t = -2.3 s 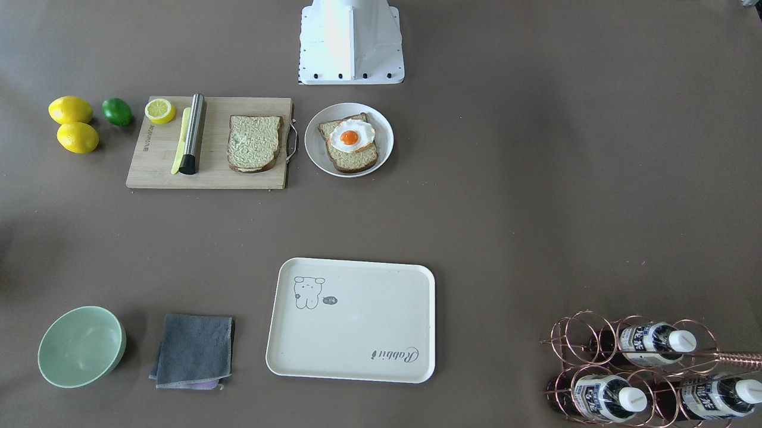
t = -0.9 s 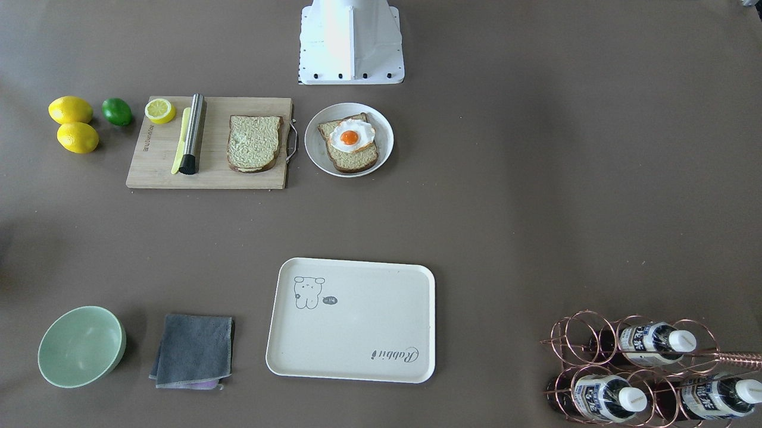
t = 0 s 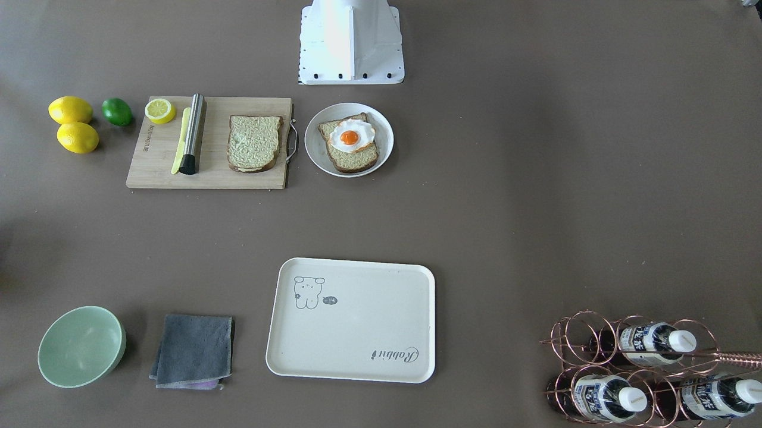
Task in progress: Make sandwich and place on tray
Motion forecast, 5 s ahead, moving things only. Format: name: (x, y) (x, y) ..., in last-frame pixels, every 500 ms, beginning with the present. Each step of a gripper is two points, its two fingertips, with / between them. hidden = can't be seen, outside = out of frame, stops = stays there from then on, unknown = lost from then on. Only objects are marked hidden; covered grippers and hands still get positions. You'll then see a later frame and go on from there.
robot's left gripper: outside outside (753, 188)/(701, 168) (639, 173)/(597, 156) (541, 165)/(503, 152) (479, 159)/(441, 146) (469, 158)/(432, 145) stops
robot's right gripper: outside outside outside (85, 166)/(40, 175) (184, 156)/(145, 158) (222, 145)/(185, 146) (235, 131)/(199, 132) (244, 123)/(210, 124) (241, 125)/(219, 126) (244, 125)/(222, 126) (237, 126)/(233, 126)

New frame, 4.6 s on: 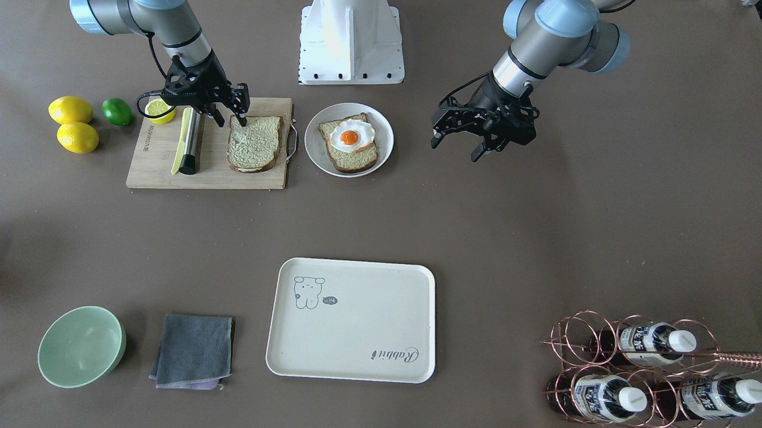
plain bread slice: (254, 143) (254, 141) (258, 141) (284, 135) (313, 128) (342, 120) (349, 124) (350, 130) (351, 135) stops
robot's right gripper: (244, 125)/(223, 126) (238, 126)/(233, 126) (239, 120)/(236, 120) (256, 105)/(254, 106) (295, 92)/(294, 93) (321, 98)/(320, 99) (323, 107)/(322, 108) (325, 115)/(324, 115) (324, 122)/(322, 123) (330, 122)/(318, 127) (323, 120)/(287, 134)

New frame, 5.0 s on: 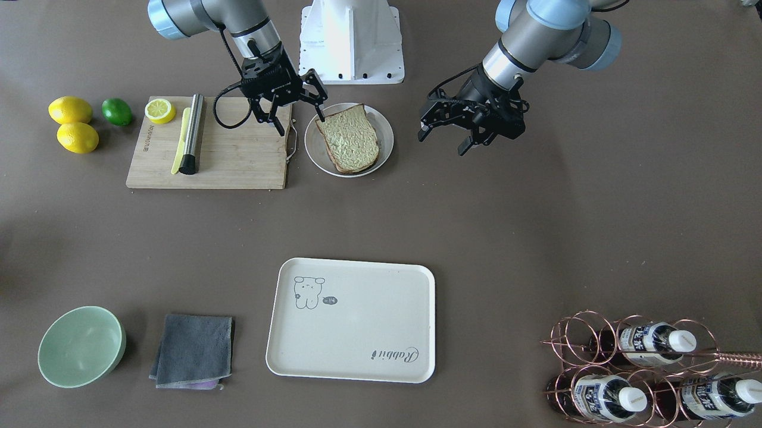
plain bread slice: (349, 138) (349, 138) (349, 138) (349, 138) (349, 138) (349, 138) (347, 139) (345, 141) (342, 143) (337, 169) (329, 224)
round white plate: (349, 140) (349, 140) (349, 140) (349, 140) (349, 140) (349, 140) (348, 141) (345, 142) (343, 143) (338, 169) (331, 223)
bread slice with fried egg: (349, 143) (349, 143) (349, 143) (349, 143) (349, 143) (349, 143) (348, 143) (345, 145) (343, 147) (338, 172) (330, 226)
robot's left gripper: (455, 151)/(418, 137) (439, 143)/(402, 130) (422, 136)/(387, 125) (414, 133)/(380, 124) (414, 136)/(382, 128) (407, 142)/(383, 137) (397, 144)/(383, 140) (394, 146)/(387, 144) (385, 145)/(384, 145) (385, 158)/(384, 158) (379, 212)/(378, 212)
robot's right gripper: (320, 122)/(283, 135) (242, 168)/(199, 171) (109, 189)/(52, 195) outside outside outside outside stops

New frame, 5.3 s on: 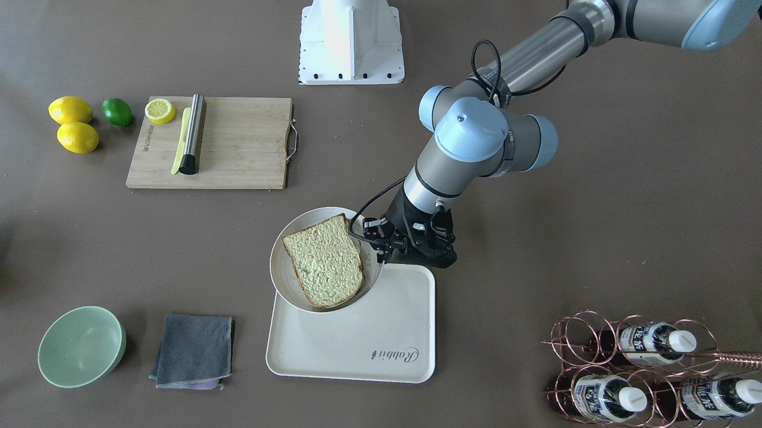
plain bread slice: (324, 260) (331, 280) (339, 299) (346, 319) stops
round white plate: (326, 259) (333, 277) (340, 294) (346, 312) stops
bread slice with fried egg: (325, 262) (332, 279) (339, 297) (346, 315) stops
robot's left gripper: (381, 256)/(380, 256) (392, 298)/(391, 298) (401, 309)/(400, 309) (409, 309)/(383, 303) (442, 286)/(397, 274) (518, 238)/(474, 224) (652, 209)/(607, 192) outside/(740, 176) outside outside outside

